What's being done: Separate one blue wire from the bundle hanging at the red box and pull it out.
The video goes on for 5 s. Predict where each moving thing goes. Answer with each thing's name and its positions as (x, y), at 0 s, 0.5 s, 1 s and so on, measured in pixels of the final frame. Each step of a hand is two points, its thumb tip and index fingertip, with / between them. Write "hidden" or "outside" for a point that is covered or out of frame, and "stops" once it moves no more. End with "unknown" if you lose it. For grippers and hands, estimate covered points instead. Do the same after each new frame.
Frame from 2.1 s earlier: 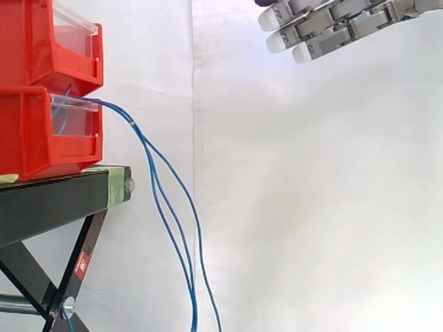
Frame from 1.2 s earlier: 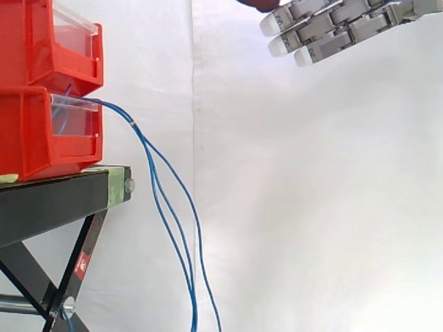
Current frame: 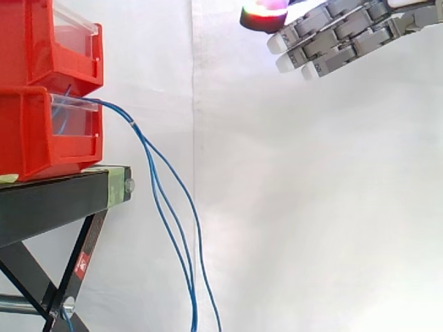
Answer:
five-fingered robot hand: (282, 0)/(262, 8) (285, 0)/(264, 12) (288, 0)/(267, 21) (298, 0)/(275, 55) (298, 0)/(270, 59) (270, 68)/(234, 137) (229, 85)/(199, 146) (188, 102)/(164, 155) (165, 108)/(146, 158) (157, 107)/(141, 155) (151, 97)/(140, 142)

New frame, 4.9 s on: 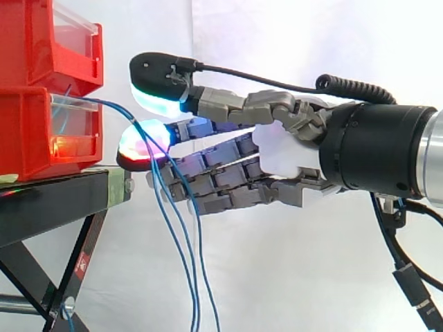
blue wire: (169, 196) (165, 197) (163, 198) (172, 196) (179, 194) (175, 196) (171, 196) (169, 197) (167, 198) (166, 198) (163, 199)
blue wire: (190, 191) (188, 192) (186, 193) (192, 192) (195, 191) (194, 192) (191, 193) (189, 193) (186, 193) (183, 193) (180, 194)
five-fingered robot hand: (152, 97)/(140, 143) (144, 103)/(135, 144) (136, 110)/(128, 147) (138, 110)/(131, 146) (140, 109)/(130, 144) (141, 114)/(131, 149) (140, 114)/(132, 150) (142, 116)/(133, 151) (144, 117)/(134, 148) (146, 120)/(134, 148) (148, 123)/(135, 149)

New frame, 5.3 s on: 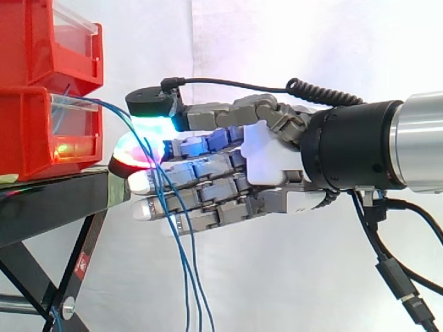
blue wire: (165, 199) (155, 197) (155, 197) (162, 197) (170, 194) (187, 184) (210, 176) (235, 165) (261, 152) (275, 144) (272, 145)
blue wire: (162, 199) (151, 198) (150, 198) (158, 198) (170, 195) (190, 186) (223, 178) (254, 168) (279, 155) (292, 147) (288, 147)
blue wire: (178, 194) (174, 193) (174, 193) (178, 193) (181, 192) (201, 185) (239, 178) (273, 170) (306, 159) (322, 153) (315, 155)
five-fingered robot hand: (150, 125)/(135, 150) (145, 98)/(125, 144) (136, 105)/(125, 145) (139, 112)/(128, 145) (140, 111)/(127, 141) (137, 101)/(124, 133) (144, 94)/(131, 128) (157, 83)/(145, 119) (177, 65)/(166, 102) (188, 54)/(179, 93) (188, 54)/(178, 92)

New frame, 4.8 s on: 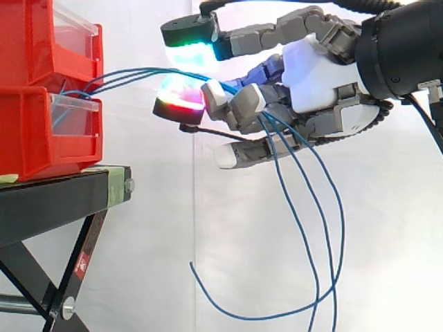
blue wire: (273, 145) (271, 145) (280, 149) (274, 151) (274, 152) (275, 153) (277, 154) (275, 154) (275, 154) (274, 154) (269, 153)
blue wire: (289, 147) (287, 147) (284, 152) (278, 154) (277, 156) (275, 158) (274, 159) (276, 159) (278, 159) (277, 159) (270, 160)
blue wire: (317, 155) (311, 156) (319, 156) (309, 160) (308, 162) (308, 164) (311, 166) (307, 165) (306, 166) (303, 166) (293, 167)
five-fingered robot hand: (188, 55)/(179, 93) (187, 54)/(178, 92) (184, 59)/(179, 91) (184, 57)/(180, 91) (186, 63)/(179, 91) (188, 68)/(178, 91) (188, 74)/(178, 91) (188, 53)/(179, 90) (191, 48)/(180, 89) (190, 52)/(180, 90) (190, 53)/(180, 89)

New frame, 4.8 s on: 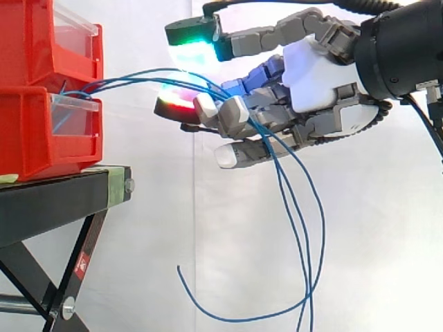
blue wire: (274, 154) (261, 153) (247, 153) (242, 153) (249, 155) (242, 165) (251, 160) (255, 164) (242, 160) (242, 142) (242, 137)
blue wire: (277, 159) (259, 162) (242, 165) (199, 175) (190, 180) (184, 186) (166, 192) (127, 195) stops
blue wire: (302, 166) (278, 170) (253, 173) (187, 183) (159, 188) (146, 190) (132, 191) (66, 190) (78, 190) (74, 190) (71, 190)
five-fingered robot hand: (190, 53)/(180, 90) (190, 52)/(179, 89) (191, 51)/(179, 88) (192, 52)/(179, 88) (195, 63)/(184, 99) (203, 95)/(191, 131) (239, 129)/(225, 168) (286, 161)/(269, 199) (269, 157)/(250, 195) (247, 119)/(223, 161) (242, 109)/(217, 152)

